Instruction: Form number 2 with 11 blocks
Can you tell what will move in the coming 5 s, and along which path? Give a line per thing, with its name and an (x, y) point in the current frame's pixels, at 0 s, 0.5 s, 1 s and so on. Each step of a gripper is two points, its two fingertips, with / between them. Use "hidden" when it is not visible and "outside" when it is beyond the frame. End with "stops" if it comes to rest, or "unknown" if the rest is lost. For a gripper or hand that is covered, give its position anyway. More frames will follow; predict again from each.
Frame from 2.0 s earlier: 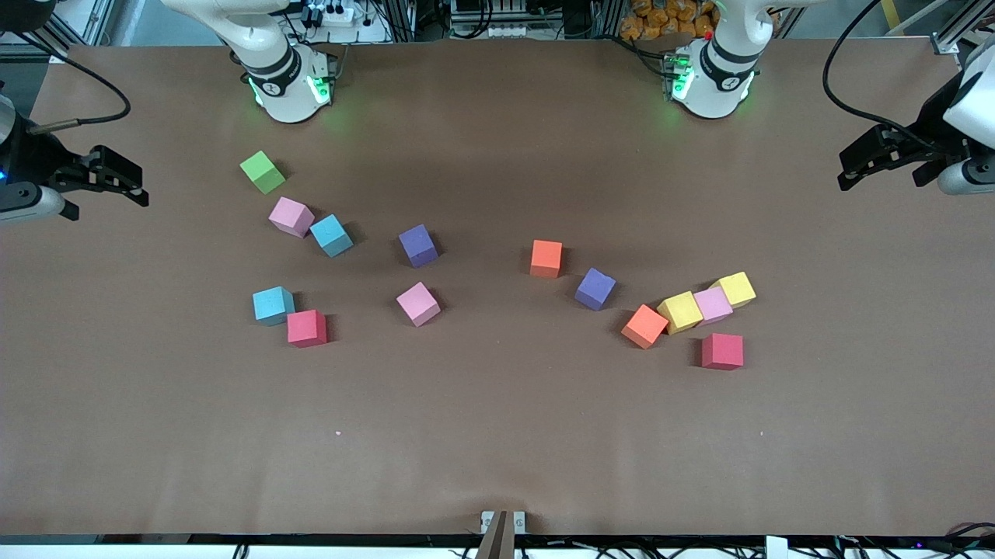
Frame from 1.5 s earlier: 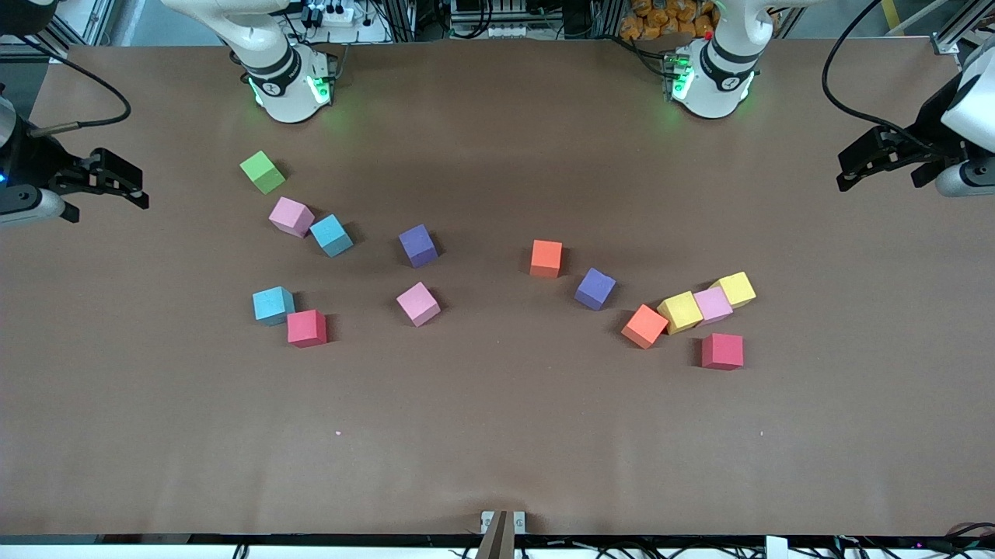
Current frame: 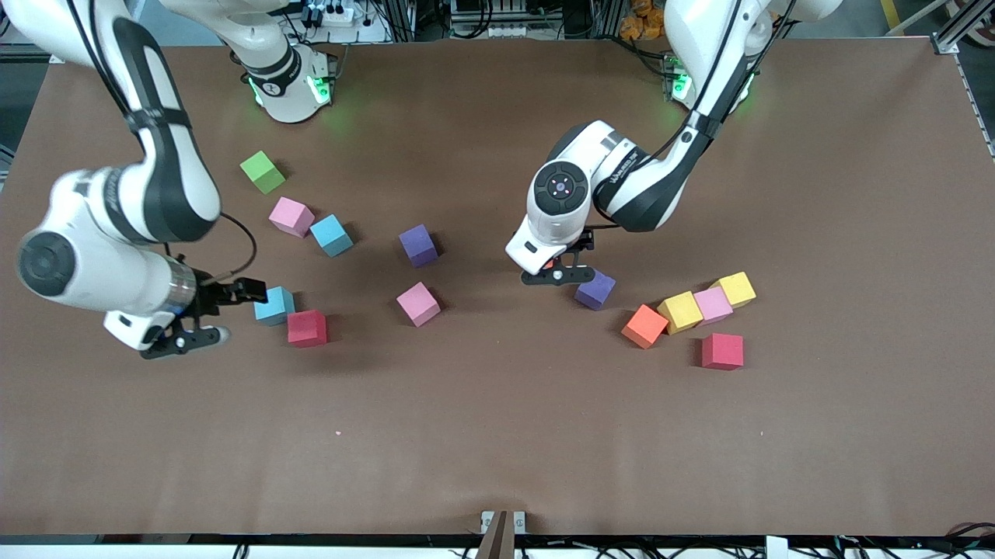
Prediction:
orange block: (546, 258) (546, 258) (546, 258) (546, 258) (546, 258) (522, 227) (503, 184) (490, 158) (490, 161) (494, 168) hidden
red block: (306, 328) (306, 328) (306, 328) (306, 328) (306, 328) (308, 329) (309, 330) (304, 329) (288, 324) (287, 305) (311, 266)
robot's left gripper: (529, 252)/(572, 249) (524, 252)/(565, 249) (524, 252)/(564, 250) (523, 256)/(563, 254) (532, 258)/(558, 258) (505, 226)/(530, 225) (483, 178)/(507, 177) (482, 157)/(505, 155) (479, 161)/(501, 159) (479, 169)/(508, 168) (477, 176)/(517, 171)
robot's right gripper: (218, 309)/(263, 297) (259, 332)/(301, 320) (278, 337)/(318, 325) (278, 336)/(319, 326) (280, 332)/(320, 325) (285, 332)/(325, 327) (287, 332)/(327, 327) (294, 333)/(321, 330) (267, 326)/(293, 324) (272, 317)/(299, 311) (302, 268)/(328, 255)

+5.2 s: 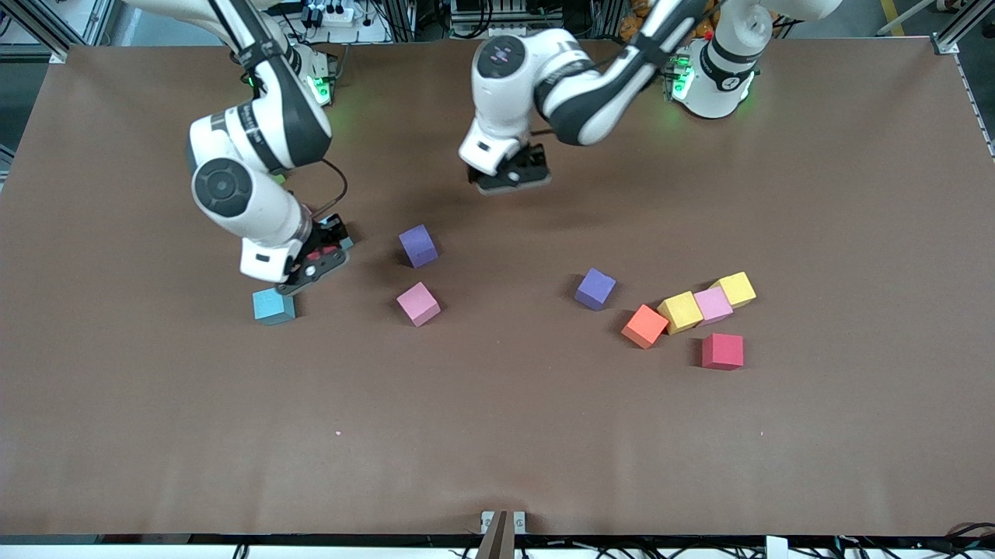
red block: (319, 253) (384, 204) (437, 161) (453, 153) (460, 159) (465, 162) stops
purple block: (594, 289) (594, 289) (594, 289) (594, 289) (594, 289) (593, 289) (593, 287) (595, 280) (579, 255) (561, 229) (544, 206)
robot's left gripper: (486, 188)/(528, 181) (558, 261)/(594, 237) (576, 296)/(602, 263) (585, 304)/(610, 272) (588, 306)/(612, 274) (586, 308)/(608, 276) (589, 304)/(599, 282) (593, 294)/(600, 271) (590, 269)/(593, 246) (563, 238)/(562, 216) (547, 217)/(543, 196)
robot's right gripper: (312, 260)/(337, 245) (365, 228)/(383, 206) (439, 167)/(447, 145) (454, 161)/(459, 139) (460, 171)/(464, 150) (465, 172)/(468, 152) (468, 173)/(471, 152) (469, 173)/(472, 153) (469, 175)/(472, 153) (469, 179)/(474, 147) (449, 179)/(458, 145)

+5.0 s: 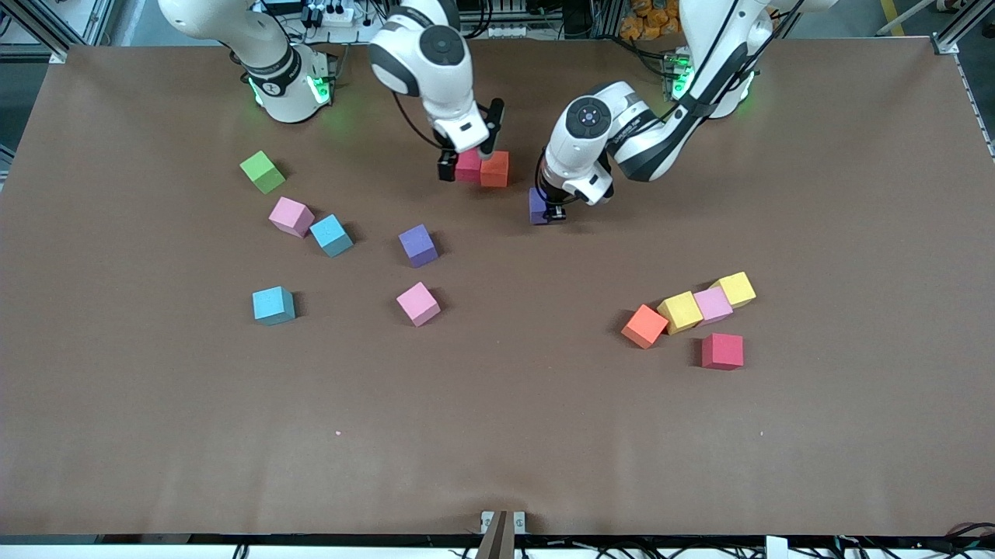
purple block: (544, 206) (538, 194) (531, 184) (526, 177) (524, 172) stops
purple block: (417, 245) (417, 245) (417, 245) (417, 245) (417, 245) (417, 245) (419, 244) (421, 242) (419, 238) (424, 232) (435, 223)
robot's left gripper: (547, 217)/(544, 196) (543, 204)/(539, 183) (534, 194)/(531, 173) (528, 186)/(526, 166) (526, 183)/(524, 163) (526, 183)/(524, 163) (525, 182)/(524, 162) (523, 179)/(521, 159) (523, 186)/(521, 152) (520, 186)/(517, 152) (551, 215)/(547, 179)
robot's right gripper: (451, 178)/(460, 144) (391, 221)/(414, 188) (373, 255)/(405, 229) (402, 252)/(436, 231) (403, 255)/(437, 235) (403, 258)/(437, 239) (405, 256)/(438, 238) (414, 249)/(435, 239) (410, 243)/(432, 232) (414, 240)/(437, 233) (430, 228)/(454, 224)

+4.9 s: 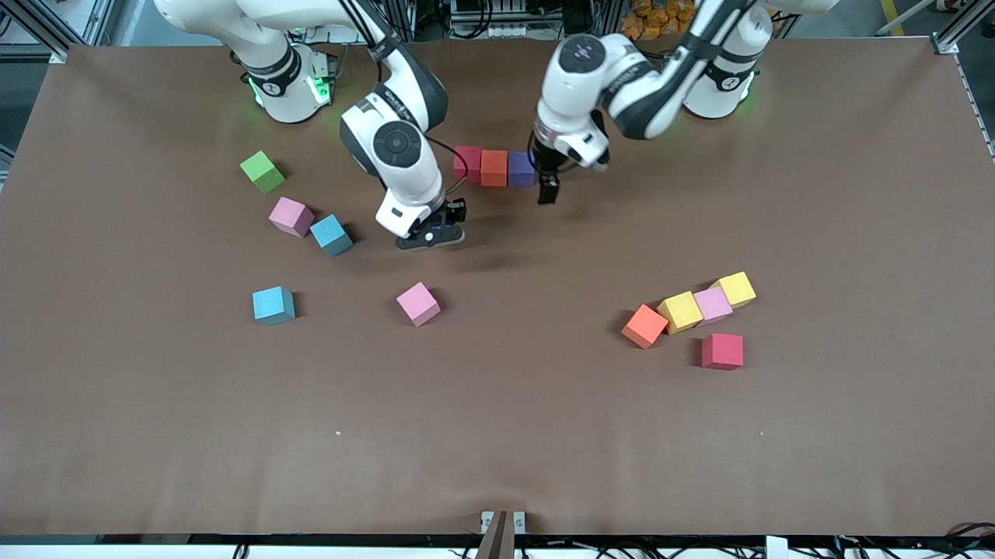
purple block: (431, 227) (463, 212) (503, 203) (518, 199) stops
robot's left gripper: (541, 202)/(537, 167) (590, 255)/(586, 217) (659, 302)/(660, 258) (689, 358)/(693, 315) (661, 367)/(678, 327) (638, 359)/(657, 321) (641, 355)/(660, 318) (640, 348)/(659, 312) (637, 345)/(657, 309) (641, 341)/(654, 319) (644, 345)/(660, 327)
robot's right gripper: (426, 231)/(449, 227) (457, 216)/(481, 215) (499, 211)/(521, 211) (509, 205)/(531, 206) (509, 202)/(532, 202) (509, 202)/(532, 202) (509, 202)/(532, 202) (509, 201)/(531, 201) (510, 198)/(532, 198) (505, 196)/(536, 196) (500, 187)/(539, 187)

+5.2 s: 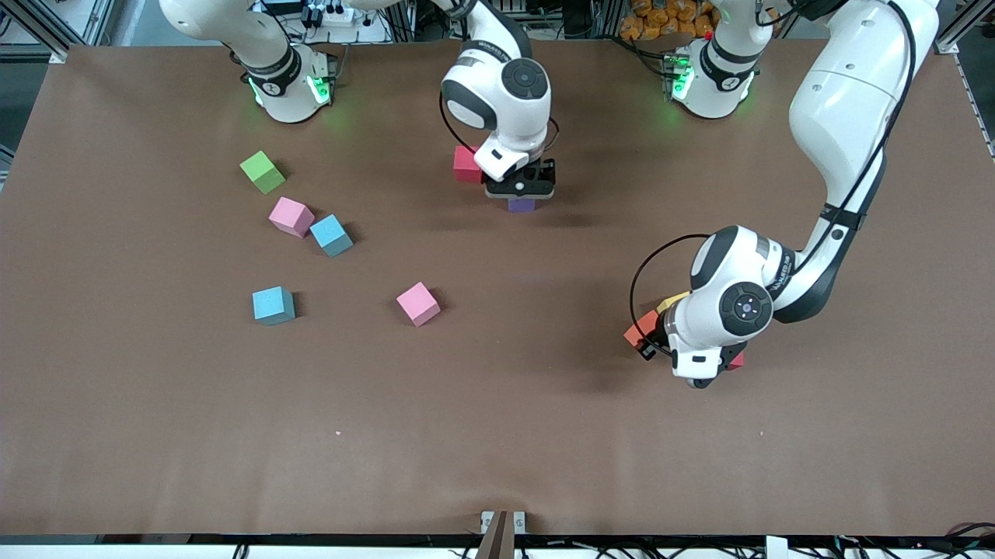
orange block: (645, 331) (607, 314) (572, 296) (545, 277) (538, 257) (533, 238) (528, 228) (524, 222) stops
pink block: (418, 304) (418, 304) (418, 304) (418, 304) (417, 305) (410, 311) (376, 307) (372, 292) (375, 284) (378, 278) (380, 276)
robot's left gripper: (642, 345)/(659, 328) (607, 328)/(628, 316) (559, 299)/(582, 291) (528, 268)/(551, 263) (520, 255)/(542, 248) (516, 242)/(538, 237) (512, 231)/(534, 227) (512, 226)/(534, 223) (511, 224)/(533, 221) stops
robot's right gripper: (497, 190)/(537, 190) (462, 229)/(504, 231) (411, 277)/(453, 267) (392, 307)/(429, 287) (397, 308)/(432, 287) (397, 311)/(421, 295) (355, 311)/(376, 292) (353, 297)/(370, 276) (360, 286)/(376, 267) stops

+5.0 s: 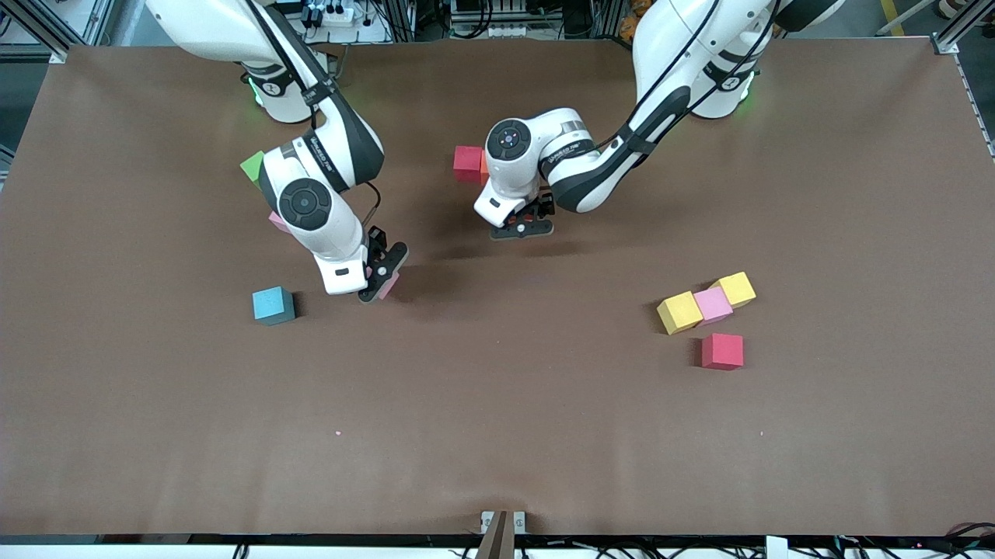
pink block: (379, 276) (393, 271) (427, 254) (472, 229) (488, 220) (492, 221) stops
robot's left gripper: (504, 222)/(537, 218) (499, 230)/(540, 225) (560, 279)/(603, 270) (633, 312)/(678, 306) (678, 319)/(723, 325) (669, 301)/(707, 327) (670, 291)/(697, 326) (672, 293)/(694, 330) (668, 290)/(688, 327) (669, 294)/(687, 328) (661, 305)/(672, 329)
robot's right gripper: (362, 282)/(377, 262) (373, 278)/(387, 258) (417, 259)/(427, 237) (467, 231)/(472, 210) (482, 225)/(486, 204) (485, 230)/(487, 210) (487, 232)/(489, 211) (490, 229)/(493, 206) (489, 233)/(493, 198) (429, 255)/(443, 217) (286, 312)/(321, 282)

